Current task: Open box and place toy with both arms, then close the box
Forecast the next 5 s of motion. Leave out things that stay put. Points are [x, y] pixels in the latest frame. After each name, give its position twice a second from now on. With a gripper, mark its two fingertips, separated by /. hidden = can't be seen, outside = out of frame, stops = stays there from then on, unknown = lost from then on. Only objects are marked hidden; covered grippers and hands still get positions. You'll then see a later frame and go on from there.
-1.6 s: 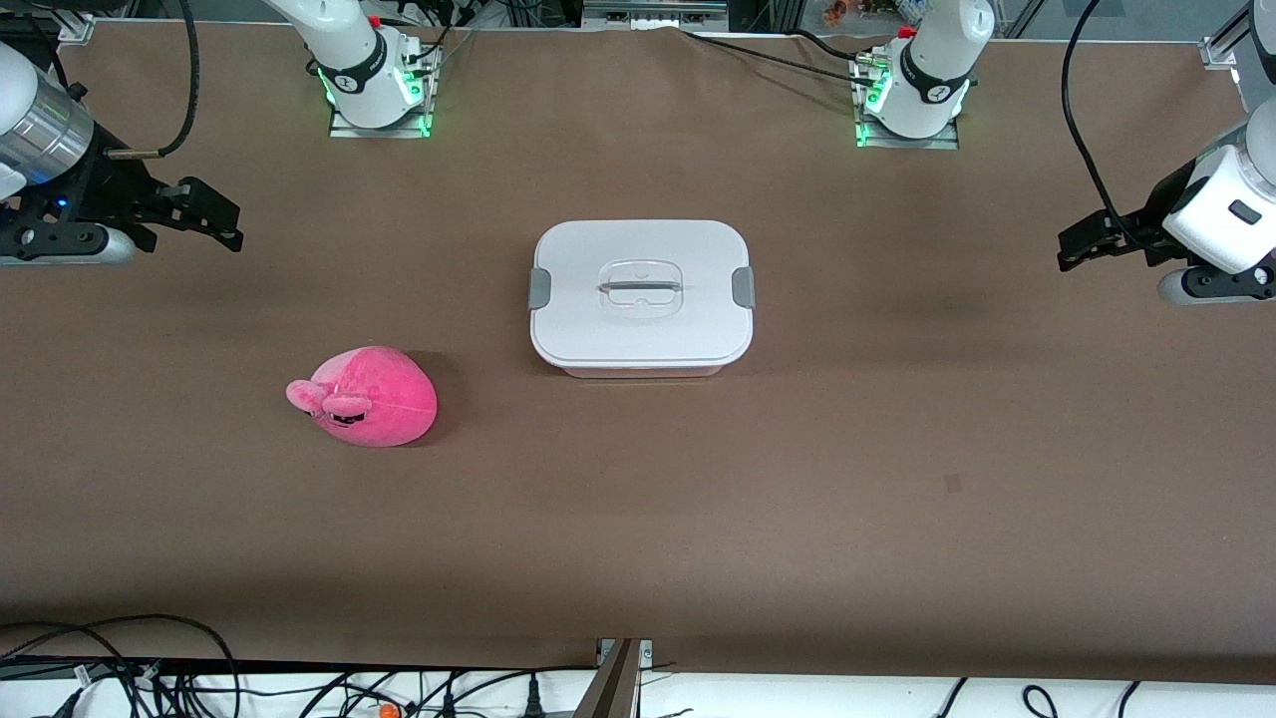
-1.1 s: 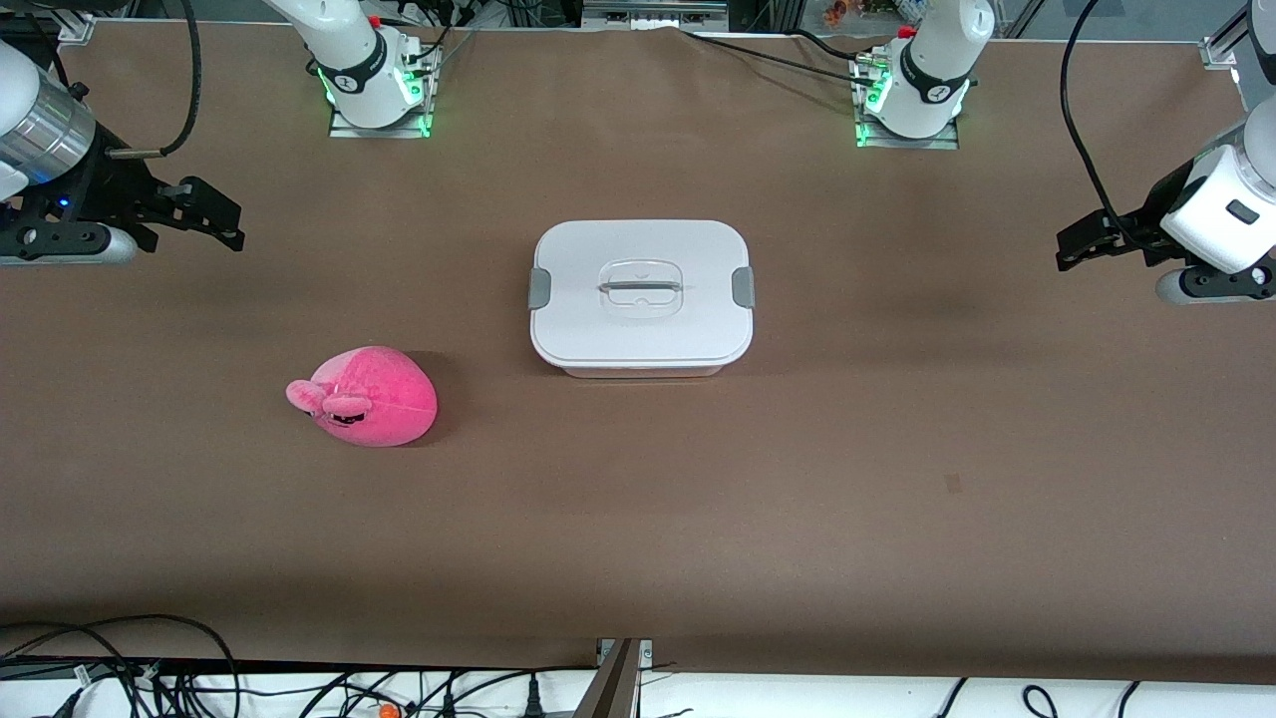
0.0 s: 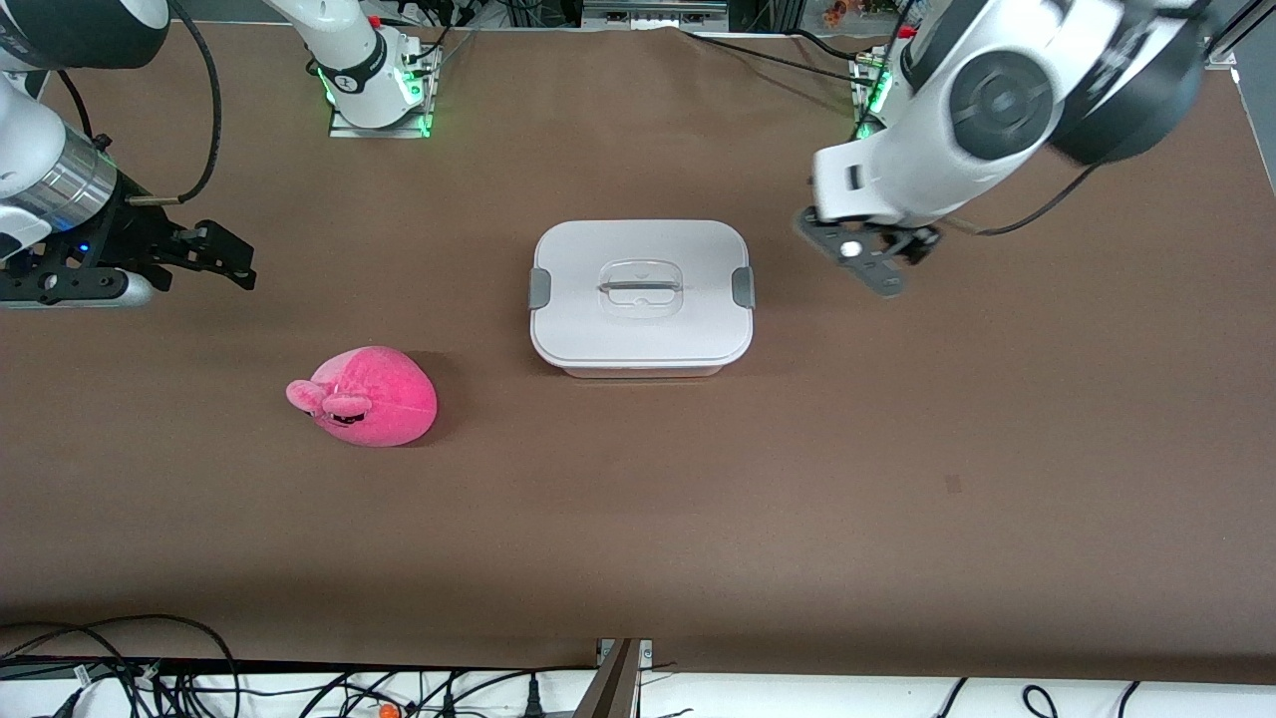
pink plush toy: [369, 397] [369, 397] [369, 397] [369, 397] [369, 397] [373, 400] [385, 394] [442, 347] [512, 294] [556, 286] [596, 280]
white box lid with grey clips: [640, 293] [640, 293] [640, 293] [640, 293] [640, 294] [648, 280] [756, 292] [887, 297] [988, 296] stops
robot's left gripper: [828, 203]/[883, 248] [690, 240]/[721, 296] [662, 246]/[684, 302] [646, 273]/[653, 296] [644, 279]/[645, 284] [642, 267]/[643, 272] [752, 276]/[753, 281] [936, 276]/[936, 281] [1013, 291]/[1013, 297] [1005, 293]/[1005, 298] [1003, 294]/[1002, 300]
robot's right gripper: [172, 284]/[249, 284] [203, 302]/[276, 299] [270, 367]/[333, 369] [296, 378]/[354, 384] [312, 379]/[367, 386] [334, 389]/[367, 394] [350, 388]/[355, 389] [392, 357]/[397, 355] [505, 269]/[509, 265] [580, 240]/[582, 235] [605, 259]/[606, 254]

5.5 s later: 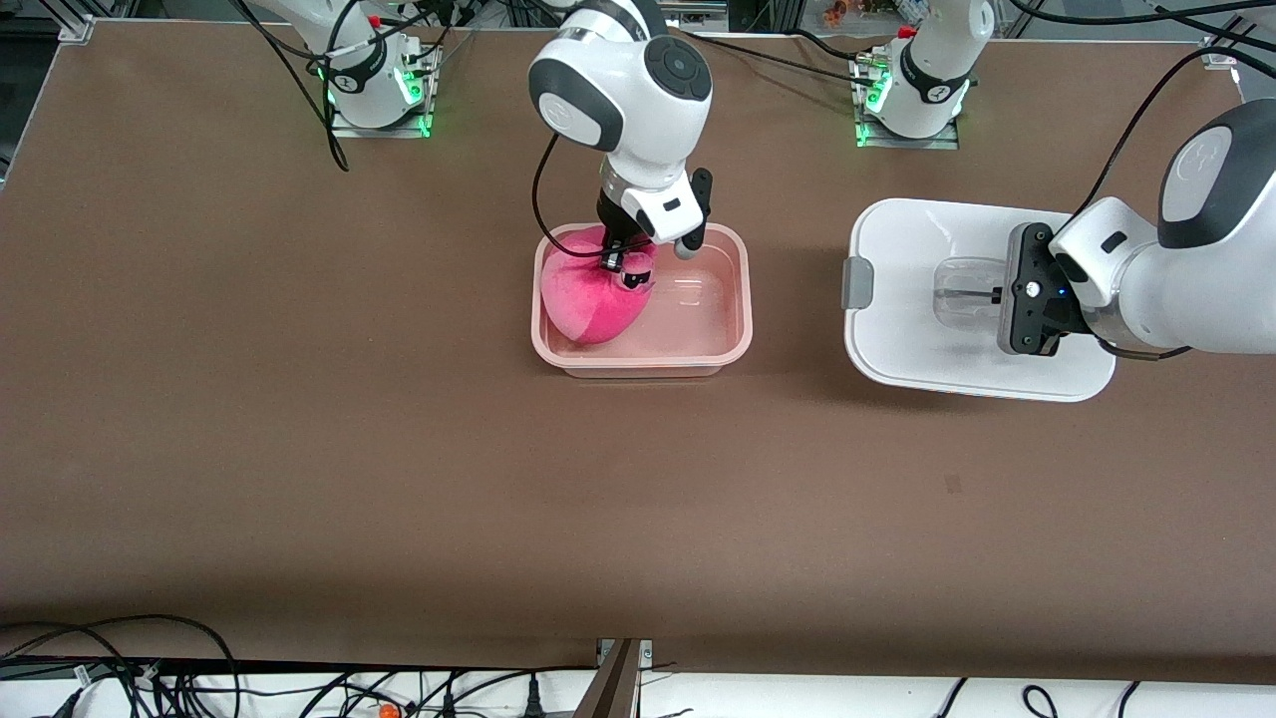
pink plush toy: [596, 287] [618, 307] [651, 309] [658, 309] [658, 309] hidden hidden hidden hidden hidden hidden
white box lid with grey clips: [979, 299] [979, 299] [978, 299] [949, 298] [835, 292] [674, 289] [640, 292] stops
robot's left gripper: [1002, 295]/[1001, 301] [1001, 296]/[1000, 301] [1000, 297]/[999, 302] [991, 295]/[990, 300] [853, 281]/[852, 286] [653, 276]/[652, 280] [646, 285]/[645, 290] stops
robot's right gripper: [605, 268]/[606, 264] [627, 296]/[628, 290] [669, 321]/[682, 286] [595, 352]/[635, 308] [418, 314]/[486, 279] [214, 237]/[302, 220] [152, 241]/[235, 234] [171, 252]/[252, 244] stops

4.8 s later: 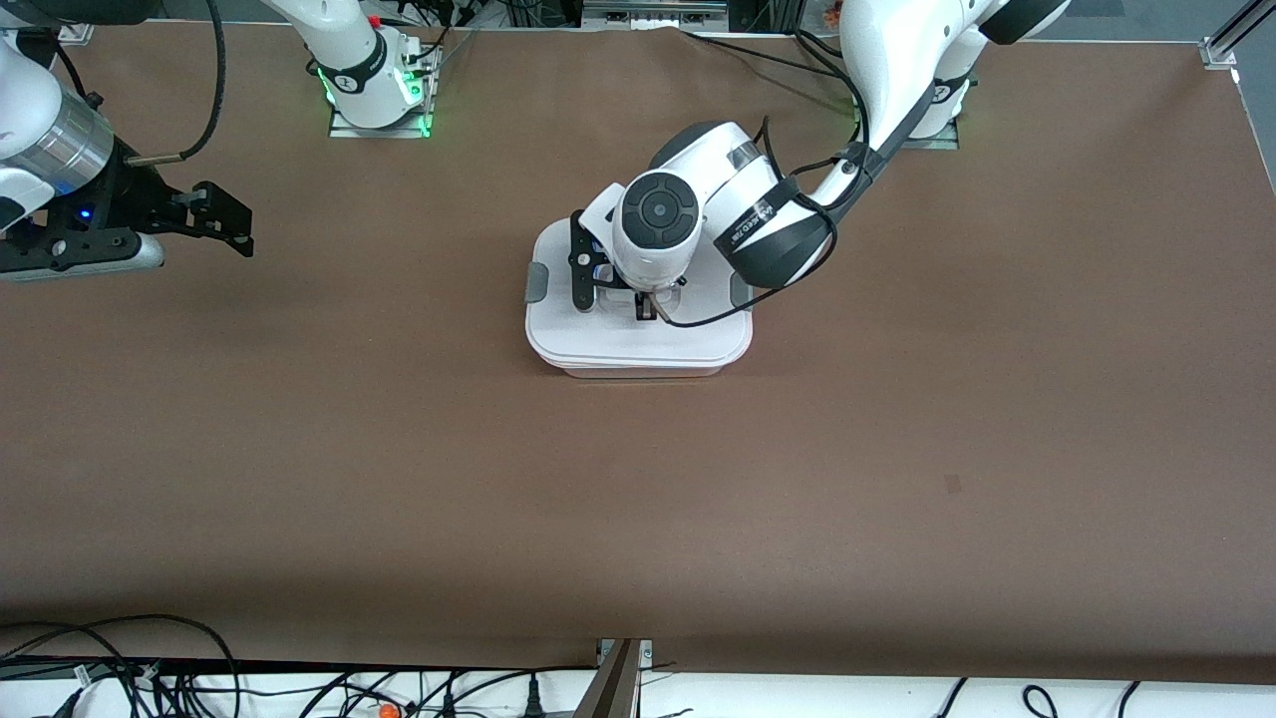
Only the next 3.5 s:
robot's left gripper: [642, 283]/[642, 287] [643, 284]/[644, 289] [644, 284]/[644, 288] [646, 283]/[646, 289] [654, 272]/[657, 299] [727, 214]/[743, 279] [940, 259]/[995, 318] [1049, 220]/[1130, 273]

